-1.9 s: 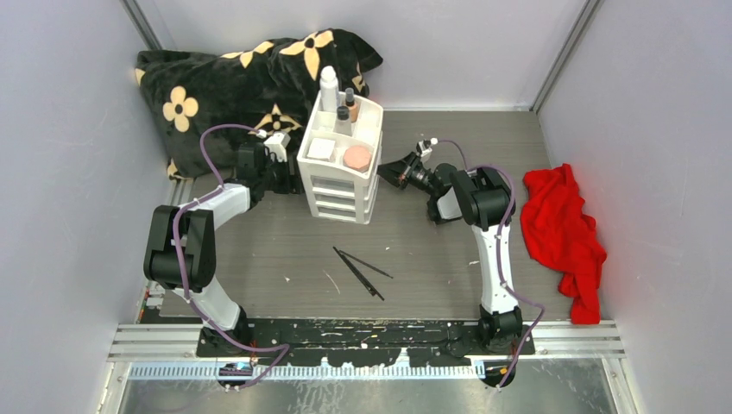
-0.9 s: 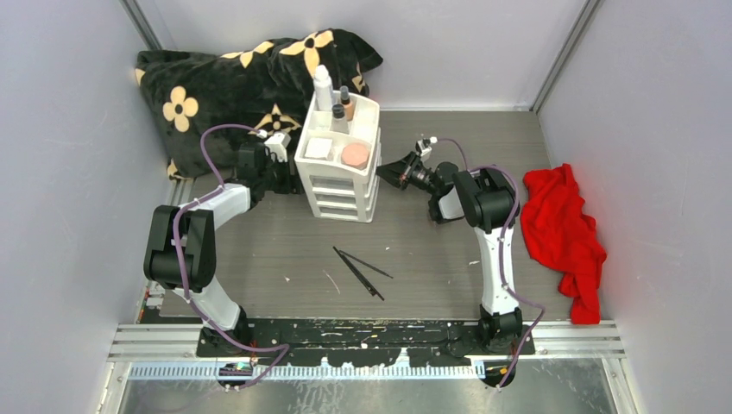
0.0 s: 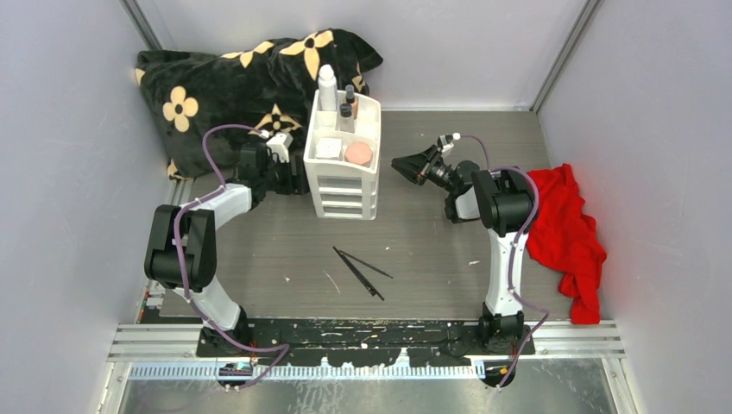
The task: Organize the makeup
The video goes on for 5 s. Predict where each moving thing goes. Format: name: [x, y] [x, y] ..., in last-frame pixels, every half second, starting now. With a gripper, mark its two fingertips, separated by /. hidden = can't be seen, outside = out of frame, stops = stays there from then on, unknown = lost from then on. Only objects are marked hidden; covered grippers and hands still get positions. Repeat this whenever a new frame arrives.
white makeup organizer: [343, 154] [342, 155] [338, 155] [330, 154] stops
robot's left gripper: [297, 183]/[315, 184] [294, 183]/[313, 184] [280, 177]/[301, 176] [269, 176]/[290, 174] [265, 180]/[287, 178] [275, 182]/[296, 181] stops
robot's right gripper: [392, 161]/[391, 164] [388, 172]/[388, 172] [371, 184]/[371, 184] [355, 195]/[355, 195] [346, 201]/[346, 201] [363, 199]/[366, 211] [387, 173]/[388, 185] [386, 155]/[385, 167] [382, 143]/[380, 156] [373, 143]/[370, 157] [372, 146]/[369, 160]

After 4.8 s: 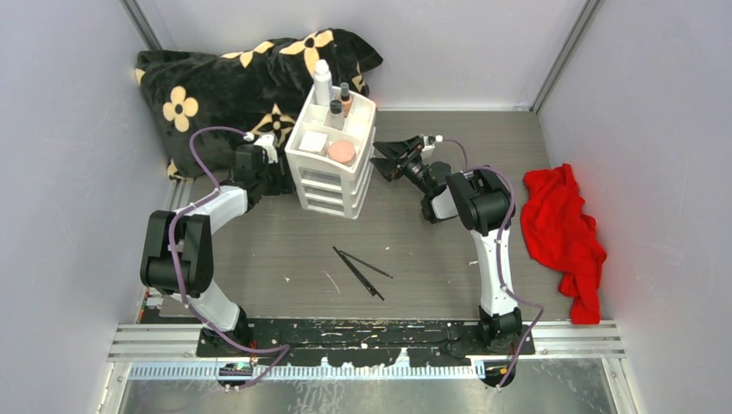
clear plastic drawer: [365, 173] [365, 173] [365, 173] [365, 173] [365, 173] [365, 173] [365, 173] [365, 173] [370, 172] [379, 173] [384, 175]
robot's right gripper: [373, 144]/[370, 158] [368, 147]/[366, 161] [368, 145]/[365, 160] [375, 146]/[372, 163] [379, 145]/[375, 162] [371, 144]/[367, 160] [369, 145]/[365, 161] [368, 143]/[364, 159] [377, 147]/[373, 162] [390, 151]/[386, 167] [397, 155]/[393, 171]

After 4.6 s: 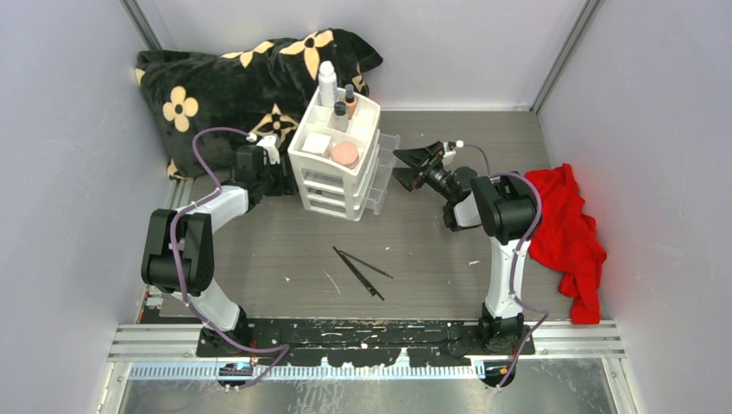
thin black makeup brush: [366, 264] [366, 264] [366, 264] [366, 264] [366, 264] [366, 264] [366, 264] [369, 260] [375, 252] [376, 253] [376, 258]
robot's right gripper: [394, 152]/[390, 168] [398, 158]/[395, 175] [405, 174]/[402, 192] [404, 202]/[412, 204] [391, 245]/[403, 240] [384, 264]/[396, 255] [378, 275]/[389, 264] [376, 268]/[377, 268] [384, 256]/[384, 255] [394, 242]/[395, 242] [387, 254]/[391, 250]

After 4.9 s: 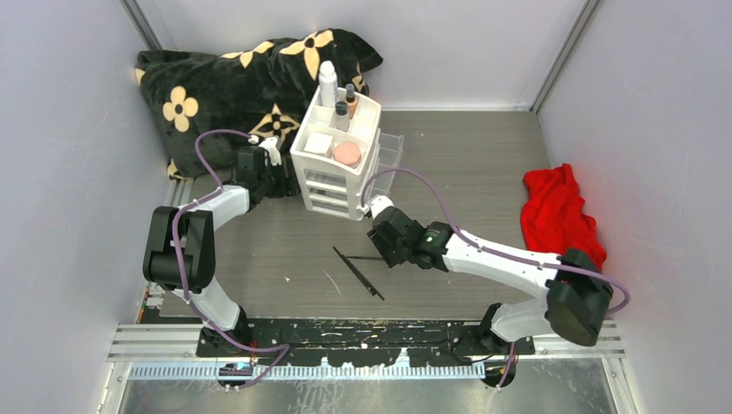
thin black makeup brush: [376, 258] [377, 257] [377, 257] [377, 257] hidden [388, 248] [396, 208] [384, 174] [381, 169] [385, 181] [386, 182]
robot's right gripper: [386, 254]/[397, 245] [374, 261]/[379, 253] [370, 261]/[375, 251] [367, 259]/[373, 250] [370, 255]/[370, 254] [371, 239]/[372, 239] [393, 195]/[393, 195] [386, 153]/[387, 153] [379, 150]/[382, 151] [378, 157]/[391, 158] [359, 243]/[371, 235]

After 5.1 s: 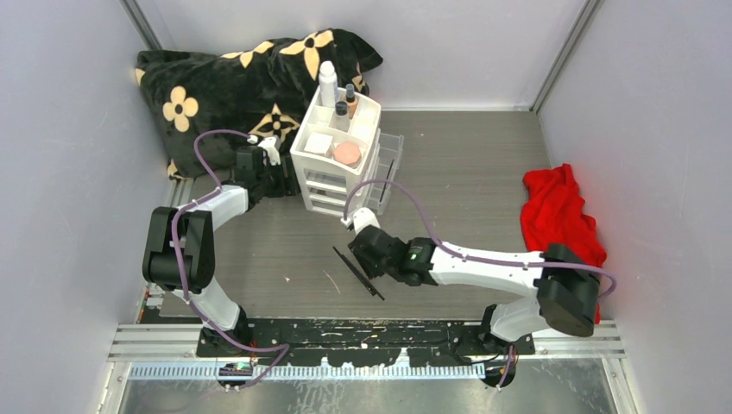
thin black makeup brush: [363, 278] [363, 278] [363, 278] [363, 278] hidden hidden hidden [432, 245] stops
robot's right gripper: [365, 262]/[376, 253] [375, 283]/[384, 274] [376, 289]/[384, 282] [378, 291]/[386, 284] [378, 291]/[385, 285] [384, 286]/[384, 286] [384, 272]/[394, 267] [412, 238]/[445, 232] [421, 237]/[435, 233] [420, 240]/[435, 235] [420, 234]/[428, 231]

